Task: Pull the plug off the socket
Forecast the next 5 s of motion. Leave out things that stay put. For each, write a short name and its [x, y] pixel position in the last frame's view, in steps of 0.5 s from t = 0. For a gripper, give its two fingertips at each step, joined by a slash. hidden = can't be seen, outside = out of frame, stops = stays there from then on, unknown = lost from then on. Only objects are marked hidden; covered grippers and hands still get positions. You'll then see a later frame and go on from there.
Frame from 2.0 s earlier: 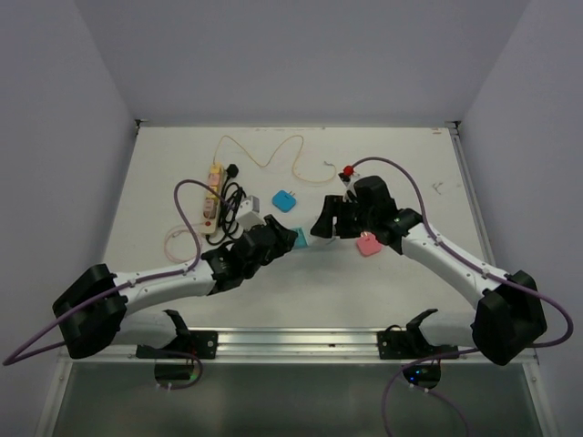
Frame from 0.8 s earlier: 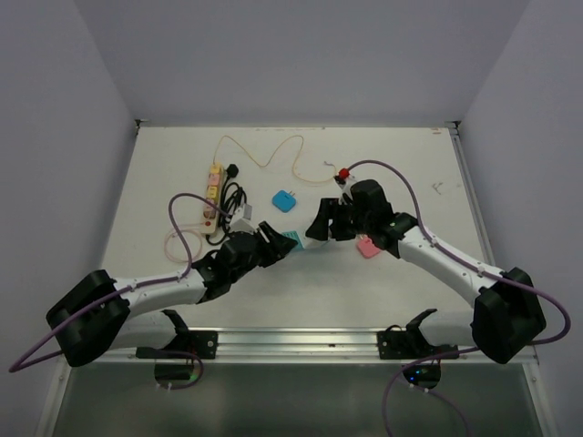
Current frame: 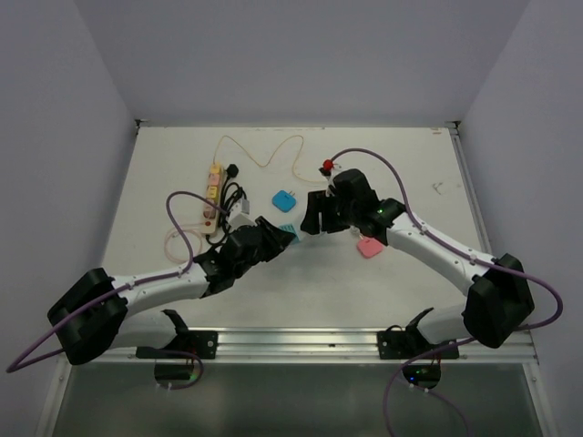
teal power strip: [302, 232] [305, 235] [304, 230] [300, 229] [293, 229] [285, 229] [295, 226] [305, 224] [311, 225] stops
white cube adapter: [309, 229] [316, 231] [314, 226] [311, 222] [316, 208] [320, 195] [351, 212] [383, 229] [395, 237] stops
robot's left gripper: [285, 241]/[292, 236] [288, 242]/[294, 237] [290, 236]/[296, 231] [285, 237]/[291, 233] [283, 235]/[290, 230] [270, 238]/[277, 232] [269, 242]/[275, 237] [286, 239]/[291, 234] [292, 242]/[310, 229] [249, 239]/[276, 229] [178, 209]/[210, 199]
robot's right gripper: [302, 226]/[319, 223] [312, 227]/[328, 226] [309, 220]/[327, 217] [308, 221]/[325, 219] [307, 217]/[324, 216] [317, 195]/[336, 193] [388, 222]/[407, 228] [391, 227]/[406, 236] [390, 218]/[415, 232] [344, 215]/[373, 215] [282, 235]/[311, 225]

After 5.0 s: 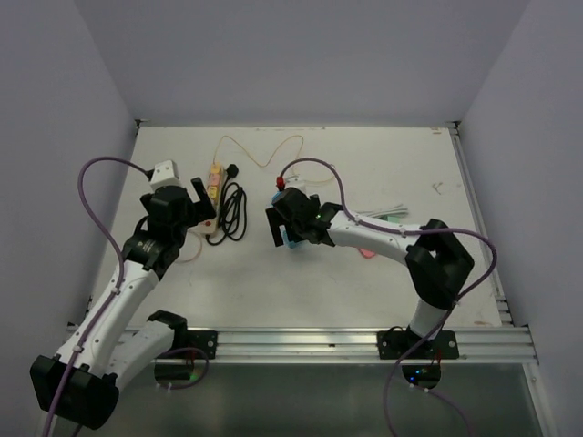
teal power strip: [309, 228] [319, 212] hidden [375, 182] stops
blue flat plug adapter: [284, 201] [284, 201] [284, 201] [284, 201] [286, 203] [327, 229] [345, 240] [346, 240] [349, 239] hidden hidden
beige power strip with red sockets: [212, 200] [212, 200] [212, 200] [212, 200] [212, 200] [212, 200] [212, 200] [212, 200] [213, 201] [218, 204] [222, 207]
robot's left gripper: [176, 210]/[208, 200] [172, 219]/[205, 211] [172, 219]/[205, 211] [172, 219]/[205, 211] [172, 219]/[205, 212] [172, 220]/[205, 212] [175, 221]/[208, 214] [176, 222]/[208, 216] [187, 228]/[218, 223] [197, 193]/[227, 191] [210, 208]/[232, 205]
robot's right gripper: [280, 235]/[309, 226] [296, 236]/[317, 230] [347, 199]/[367, 201] [297, 189]/[319, 184] [271, 199]/[287, 191] [320, 216]/[331, 212] [344, 214]/[359, 213] [313, 239]/[328, 238] [332, 237]/[348, 238] [340, 231]/[358, 233] [337, 236]/[354, 237]

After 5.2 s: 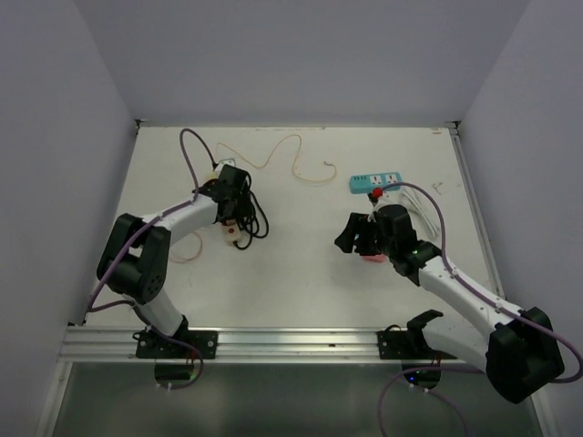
beige power strip with red sockets: [224, 208] [236, 217] [246, 224] [252, 226] [253, 228] [257, 232] [267, 243] [270, 245] [270, 245] [270, 241] [264, 236]
yellow charger with yellow cable: [212, 179] [218, 193] [224, 202] [228, 201] [233, 204] [239, 210] [252, 221] [255, 224] hidden [255, 221] [248, 217]
pink charger with pink cable: hidden hidden [233, 208] [238, 208] [244, 212] [252, 217] [264, 230] [266, 233] [266, 233] [265, 229] [258, 226]
yellow cube plug: hidden hidden hidden [248, 216] [256, 220] [265, 226] [276, 239] [278, 243] [278, 243] [276, 240] [268, 237]
dusty pink cube plug: hidden hidden hidden [260, 225] [267, 229] [276, 235] [287, 249] [289, 253] [289, 253] hidden hidden
robot's left gripper: [225, 216]/[247, 212] [284, 250]/[306, 245] [237, 227]/[265, 217] [197, 222]/[226, 215] [193, 227]/[222, 220] [202, 234]/[227, 224] [224, 232]/[246, 218] [242, 228]/[262, 216] [251, 228]/[260, 222] [250, 223]/[259, 218] [242, 217]/[249, 212]
robot's right gripper: [335, 241]/[353, 241] [332, 242]/[349, 241] [294, 256]/[311, 246] [267, 252]/[282, 238] [263, 244]/[275, 234] [280, 257]/[291, 247] [293, 275]/[303, 264] [293, 275]/[303, 265] [293, 276]/[304, 265] [291, 272]/[303, 262] [283, 266]/[295, 256]

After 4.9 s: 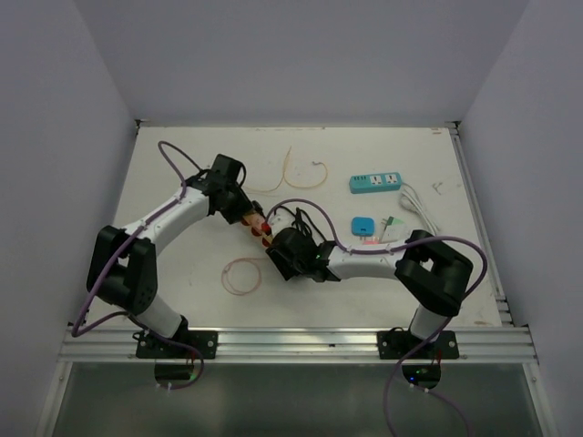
beige power strip with red sockets: [263, 234] [267, 241] [277, 244] [285, 237] [287, 238] [288, 238] [286, 239] [284, 239] [289, 238] [326, 235] [332, 240]
yellow charger with yellow cable: [247, 216] [250, 221] [263, 214] [279, 204] [281, 205] [282, 205] [280, 206] [278, 207] [282, 206] [319, 203] [320, 207]
pink charger with pink cable: [257, 224] [260, 230] [268, 226] [279, 222] [281, 222] [281, 222] [279, 223] [276, 224] [281, 223] [317, 217] [320, 222]
yellow cube plug: [267, 235] [271, 241] [274, 241] [280, 239] [281, 240] [279, 240] [276, 241] [274, 241] [278, 240] [314, 233] [319, 239]
dusty pink cube plug: hidden [281, 252] [281, 258] [282, 257] [282, 258] [278, 257] [274, 258] [271, 258] [276, 257] [312, 249] [318, 256]
robot's left gripper: [243, 217]/[250, 211] [246, 223]/[254, 218] [260, 215]/[267, 212] [272, 207]/[277, 206] [276, 207]/[281, 207] [277, 205]/[282, 206] [272, 205]/[277, 206] [270, 207]/[275, 208] [266, 206]/[272, 208] [249, 188]/[249, 188] [260, 198]/[278, 201]
robot's right gripper: [284, 266]/[296, 257] [288, 277]/[307, 261] [293, 234]/[319, 222] [288, 206]/[310, 207] [277, 191]/[297, 194] [284, 194]/[290, 195] [284, 193]/[291, 194] [284, 194]/[292, 194] [284, 194]/[291, 193] [331, 195]/[339, 196] [325, 197]/[333, 198]

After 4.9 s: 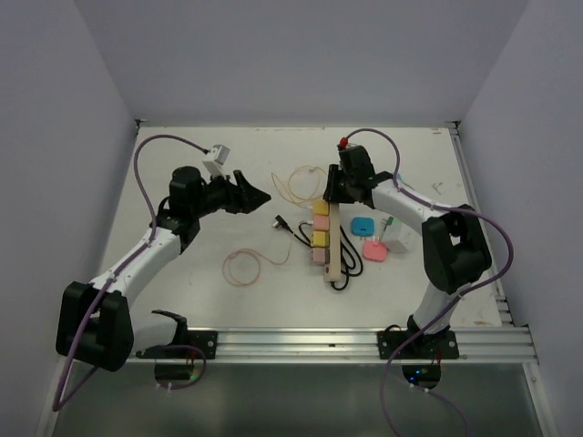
beige power strip with red sockets: [333, 239] [324, 240] [320, 240] [318, 240] [314, 242] [306, 245] [338, 249] [341, 250] [338, 250] [331, 252] [328, 251]
yellow charger with yellow cable: [321, 208] [315, 207] [312, 207] [311, 208] [306, 210] [292, 213] [271, 199] [270, 211] [271, 215] hidden hidden
pink charger with pink cable: [321, 222] [314, 224] [310, 224] [308, 225] [304, 227] [297, 230] [325, 233] [326, 234] [325, 234] [319, 237] [316, 236]
yellow cube plug: [320, 239] [312, 240] [308, 241] [306, 242] [302, 244] [295, 248] [325, 248] [326, 250] [325, 250] [318, 253] [315, 252]
dusty pink cube plug: [319, 256] [311, 257] [307, 258] [304, 259] [301, 261] [294, 265] [325, 265] [327, 267] [326, 268] [320, 270] [316, 270]
robot's left gripper: [255, 194]/[269, 196] [284, 207]/[302, 210] [297, 204]/[315, 206] [308, 203]/[313, 204] [302, 204]/[308, 205] [282, 204]/[288, 205] [265, 194]/[271, 194] [263, 201]/[274, 198] [256, 204]/[277, 199] [281, 219]/[302, 219] [302, 235]/[322, 235]
robot's right gripper: [326, 197]/[334, 198] [317, 196]/[325, 197] [314, 194]/[321, 194] [312, 193]/[320, 194] [310, 195]/[317, 194] [306, 198]/[313, 197] [331, 205]/[339, 205] [329, 206]/[336, 205] [327, 204]/[335, 204] [320, 205]/[327, 205] [318, 203]/[326, 202]

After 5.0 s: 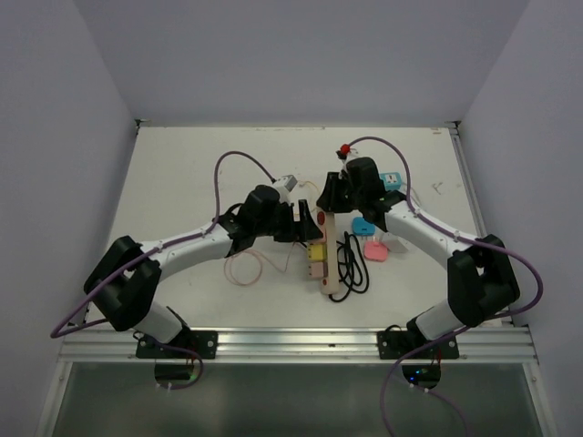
beige power strip with red sockets: [328, 251] [327, 251] [326, 251] [321, 252] [319, 250] [316, 249] [313, 249] [316, 248] [337, 253] [343, 255] [342, 255]
pink charger with pink cable: [316, 236] [315, 236] [315, 236] [312, 236] [310, 235] [309, 234] [304, 236] [293, 230] [269, 213] [252, 214] [248, 217]
yellow cube plug: [315, 252] [315, 252] [315, 253] [311, 254] [309, 253] [307, 251] [302, 254] [306, 251] [324, 252] [329, 254] [328, 256]
dusty pink cube plug: [316, 269] [315, 269] [315, 270] [311, 271] [308, 270] [305, 269] [301, 271] [304, 268] [323, 269] [329, 271] [328, 273]
robot's left gripper: [302, 235]/[322, 235] [310, 234]/[325, 235] [313, 238]/[320, 238] [310, 238]/[317, 238] [308, 236]/[315, 237] [308, 234]/[314, 235] [302, 235]/[308, 236] [292, 233]/[298, 234] [263, 208]/[270, 207] [246, 217]/[253, 214] [235, 210]/[258, 202]
robot's right gripper: [318, 203]/[326, 202] [317, 203]/[325, 203] [317, 203]/[325, 203] [305, 205]/[326, 206] [307, 217]/[323, 219] [309, 217]/[318, 218] [308, 218]/[316, 218] [302, 215]/[310, 215] [334, 221]/[344, 222] stops

